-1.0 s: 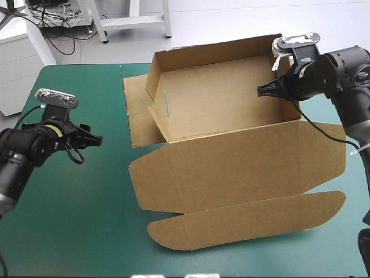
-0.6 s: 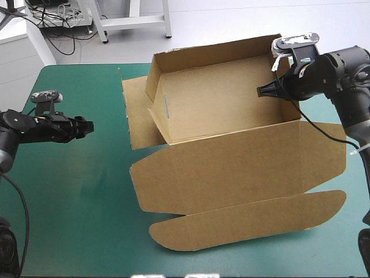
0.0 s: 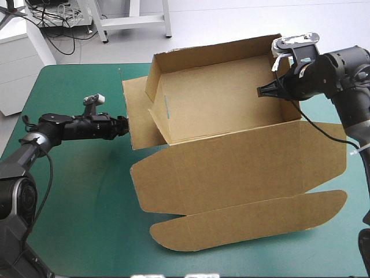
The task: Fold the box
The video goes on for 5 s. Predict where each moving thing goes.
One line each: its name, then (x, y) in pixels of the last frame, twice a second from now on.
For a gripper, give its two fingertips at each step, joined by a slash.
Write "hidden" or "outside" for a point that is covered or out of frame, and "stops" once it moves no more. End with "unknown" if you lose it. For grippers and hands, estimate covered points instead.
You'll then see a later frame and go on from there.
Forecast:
brown cardboard box: (232, 145) (233, 145) (240, 147) (226, 151) (211, 156) (201, 179) (197, 186) stops
left gripper: (133, 123)/(134, 127) (158, 114)/(159, 117) (160, 99)/(160, 101) (156, 99)/(156, 103) (151, 102)/(153, 105) (143, 117)/(147, 118) (141, 122)/(146, 122) (139, 122)/(149, 125) (138, 119)/(151, 122) (127, 106)/(141, 110) (96, 119)/(108, 122)
right gripper: (278, 85)/(284, 83) (278, 85)/(285, 83) (279, 86)/(285, 85) (263, 90)/(270, 89) (248, 95)/(255, 94) (233, 112)/(239, 111) (229, 119)/(234, 118) (225, 117)/(236, 114) (224, 111)/(238, 108) (226, 102)/(240, 100) (226, 102)/(240, 99)

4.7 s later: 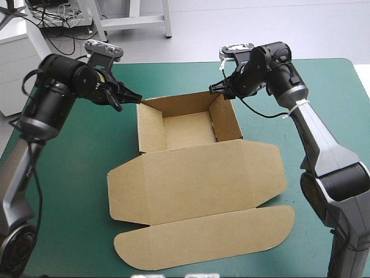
brown cardboard box: (198, 185) (198, 185) (198, 185) (198, 185) (225, 167) (325, 156) (327, 157) (329, 158) stops
left gripper: (117, 98)/(131, 102) (77, 138)/(87, 141) (37, 178)/(43, 179) (45, 208)/(49, 209) (49, 213)/(54, 214) (49, 214)/(54, 215) (49, 215)/(54, 216) (49, 216)/(54, 217) (49, 217)/(54, 219) stops
right gripper: (227, 97)/(240, 95) (226, 106)/(239, 103) (225, 114)/(239, 111) (227, 120)/(233, 118) (257, 113)/(261, 113) (369, 113)/(369, 115) outside outside outside (306, 144)/(312, 143) (307, 183)/(313, 181)

